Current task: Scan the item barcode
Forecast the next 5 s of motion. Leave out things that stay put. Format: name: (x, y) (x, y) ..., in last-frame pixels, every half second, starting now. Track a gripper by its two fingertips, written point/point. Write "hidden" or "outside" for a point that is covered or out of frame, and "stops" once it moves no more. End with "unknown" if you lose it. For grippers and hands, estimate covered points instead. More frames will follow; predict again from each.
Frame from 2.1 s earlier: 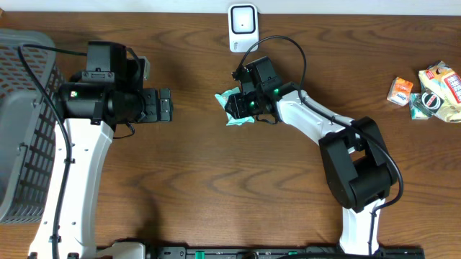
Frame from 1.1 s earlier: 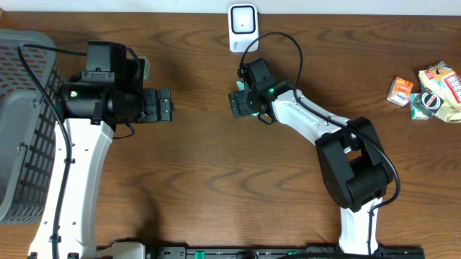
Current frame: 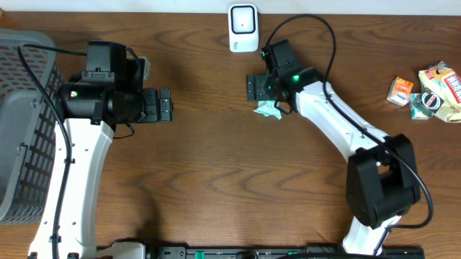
teal wipes packet: (269, 102) (269, 101) (266, 95) hidden hidden hidden (243, 16) (319, 22) (423, 58) (447, 74) (432, 83)
robot's right gripper: (249, 87)/(278, 86) (257, 104)/(284, 103) (268, 99)/(269, 99) (252, 51)/(254, 51) outside (242, 20)/(243, 20) (245, 24)/(246, 24) (345, 22)/(347, 22) (438, 59)/(440, 60) (456, 60)/(457, 61) (426, 70)/(448, 92)

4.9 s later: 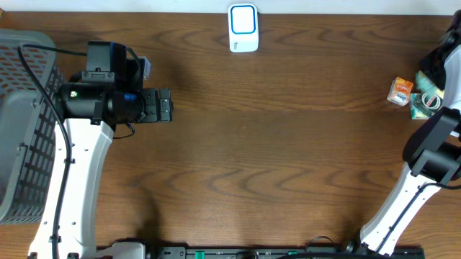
robot's right gripper: (431, 73)/(444, 86) (433, 65)/(460, 90) (433, 45)/outside (372, 106)/(411, 128) (333, 153)/(368, 169) (331, 156)/(366, 172) (332, 153)/(368, 166) (327, 145)/(363, 147) (323, 148)/(362, 142) (322, 149)/(361, 142) (321, 151)/(360, 143)

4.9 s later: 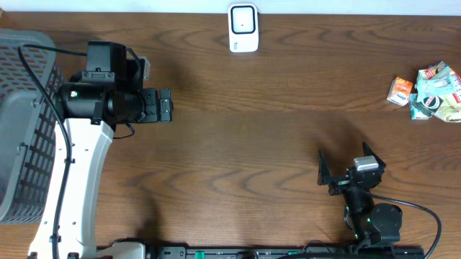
robot's left gripper: (133, 107)/(171, 106) (133, 107)/(171, 106) (133, 107)/(171, 106) (133, 107)/(171, 106) (133, 107)/(171, 106) (125, 115)/(164, 113) (128, 159)/(166, 156) (126, 179)/(164, 178) (129, 160)/(167, 162) (129, 143)/(168, 148) (129, 141)/(168, 147)

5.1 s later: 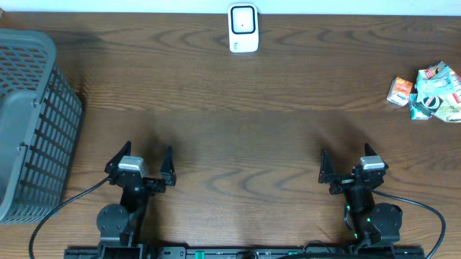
robot's left gripper: (130, 143)/(169, 148) (127, 146)/(165, 149) (122, 147)/(161, 148) stops

